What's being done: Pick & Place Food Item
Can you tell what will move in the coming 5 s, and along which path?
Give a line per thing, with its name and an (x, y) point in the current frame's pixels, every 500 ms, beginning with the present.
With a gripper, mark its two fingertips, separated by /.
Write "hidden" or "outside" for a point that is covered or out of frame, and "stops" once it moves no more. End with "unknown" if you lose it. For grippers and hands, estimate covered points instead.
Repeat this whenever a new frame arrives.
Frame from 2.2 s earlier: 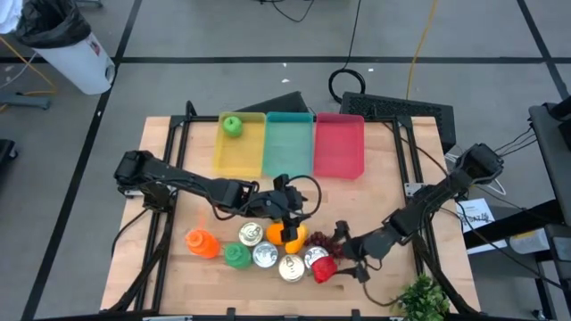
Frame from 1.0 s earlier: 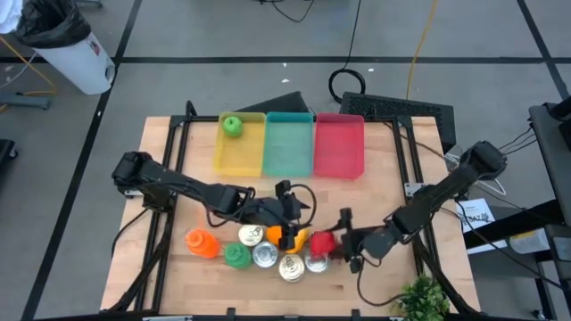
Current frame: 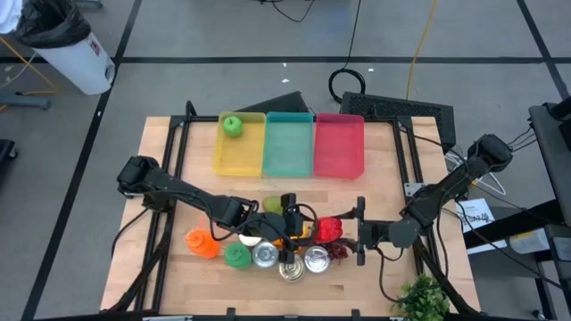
red bell pepper: (327, 230) (328, 231) (326, 228) (306, 195) (272, 143) (252, 118) (254, 122) stops
robot's left gripper: (315, 219)/(315, 236) (316, 224)/(316, 229) (317, 227)/(317, 227) (293, 191)/(293, 192) (264, 136)/(264, 136) (248, 119)/(248, 119) (249, 125)/(249, 125) (251, 125)/(252, 126) (247, 123)/(256, 130) (261, 120)/(270, 132) (264, 166)/(267, 182)
robot's right gripper: (329, 238)/(330, 220) (330, 238)/(330, 221) (331, 247)/(330, 220) (338, 243)/(337, 218) (338, 243)/(337, 217) (337, 240)/(337, 214) (337, 239)/(337, 214) (337, 239)/(337, 214) (337, 239)/(337, 214) (338, 249)/(336, 223) (336, 278)/(331, 254)

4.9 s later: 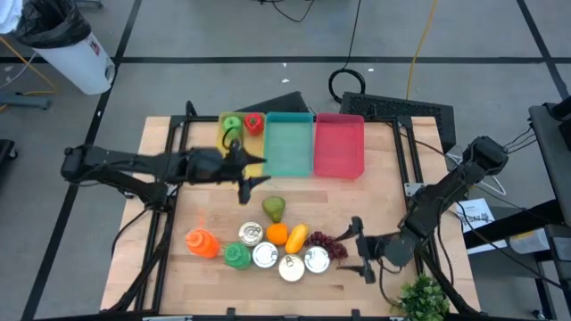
bunch of purple grapes: (327, 245) (327, 245) (327, 244) (327, 242) (327, 242) (327, 242) (328, 238) (329, 230) (330, 222) (327, 233) (320, 227)
robot's left gripper: (266, 162)/(270, 178) (262, 174)/(266, 188) (264, 172)/(268, 185) (263, 171)/(268, 185) (263, 170)/(268, 183) (263, 170)/(268, 183) (263, 170)/(268, 183) (265, 165)/(270, 178) (277, 157)/(282, 170) (304, 174)/(305, 189) (306, 193)/(305, 208)
robot's right gripper: (337, 269)/(332, 245) (342, 291)/(337, 270) (343, 270)/(344, 252) (344, 253)/(347, 237) (345, 250)/(349, 237) (346, 244)/(347, 240) (348, 235)/(348, 235) (348, 212)/(348, 212) (348, 199)/(348, 199) (329, 220)/(329, 220) (322, 217)/(322, 217)

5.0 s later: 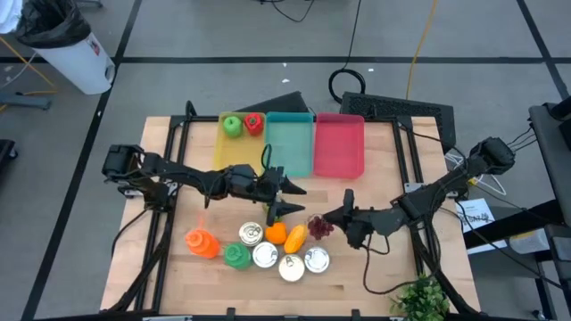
bunch of purple grapes: (320, 227) (316, 225) (317, 229) (317, 230) (315, 227) (313, 219) (298, 185) (265, 147) (239, 139) (233, 145) (224, 140)
robot's left gripper: (306, 193)/(305, 208) (307, 198)/(307, 213) (312, 208)/(312, 223) (315, 210)/(314, 224) (314, 217)/(314, 218) (315, 206)/(315, 206) (296, 173)/(296, 173) (260, 129)/(260, 129) (232, 131)/(232, 131) (225, 136)/(225, 136) (220, 130)/(220, 130)
robot's right gripper: (322, 217)/(322, 217) (317, 218)/(317, 218) (316, 217)/(316, 217) (316, 217)/(316, 217) (316, 217)/(316, 217) (316, 215)/(316, 210) (328, 209)/(331, 190) stops

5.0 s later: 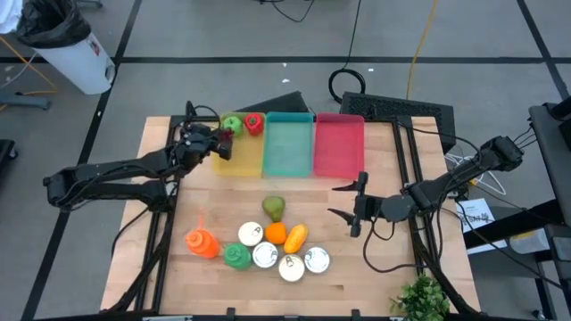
robot's left gripper: (220, 130)/(220, 130) (219, 135)/(219, 135) (216, 136)/(216, 136) (220, 139)/(220, 139) (222, 138)/(224, 138) (216, 135)/(227, 139) (222, 136)/(233, 141) stops
robot's right gripper: (328, 207)/(331, 189) (327, 204)/(330, 186) (327, 207)/(329, 189) (326, 206)/(329, 188) (326, 206)/(329, 189) (326, 207)/(329, 189) (319, 242)/(316, 223) (321, 251)/(318, 235) (321, 252)/(322, 236) (323, 243)/(325, 227) (321, 246)/(323, 231)

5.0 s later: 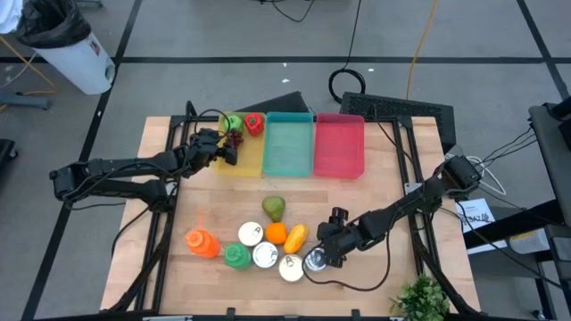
silver-lidded can: (316, 259) (317, 238) (306, 202) (298, 188) (296, 188) (305, 202) (309, 209) (309, 211) (310, 213) (314, 226) (315, 248)
robot's right gripper: (321, 246)/(323, 231) (323, 234)/(328, 220) (327, 232)/(332, 218) (309, 219)/(311, 204) (302, 209)/(301, 195) (311, 224)/(309, 210) (315, 233)/(312, 218) (314, 235)/(311, 220) (318, 240)/(315, 225) (330, 247)/(326, 232) (331, 253)/(327, 239)

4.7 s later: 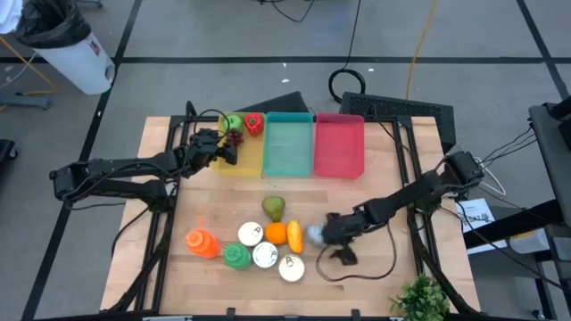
silver-lidded can: (317, 235) (314, 258) (313, 258) (306, 259) (299, 253) (288, 242) (289, 242) (290, 242) (298, 238) (310, 230) (316, 225)
yellow mango: (294, 236) (300, 230) (295, 229) (295, 229) (296, 226) (298, 214) stops
robot's left gripper: (223, 138)/(234, 141) (223, 138)/(234, 142) (223, 138)/(234, 141) (226, 140)/(236, 143) (253, 171)/(257, 181) (261, 197)/(262, 209) (277, 219)/(277, 232) (282, 224)/(281, 236) (282, 221)/(283, 233) (285, 218)/(285, 230) (285, 216)/(286, 229)
robot's right gripper: (335, 253)/(331, 239) (329, 254)/(325, 239) (322, 265)/(316, 250) (318, 264)/(310, 244) (309, 258)/(302, 239) (301, 246)/(297, 226) (305, 256)/(298, 239) (293, 249)/(289, 236) (305, 231)/(305, 231) (320, 221)/(320, 221) (328, 220)/(328, 220)

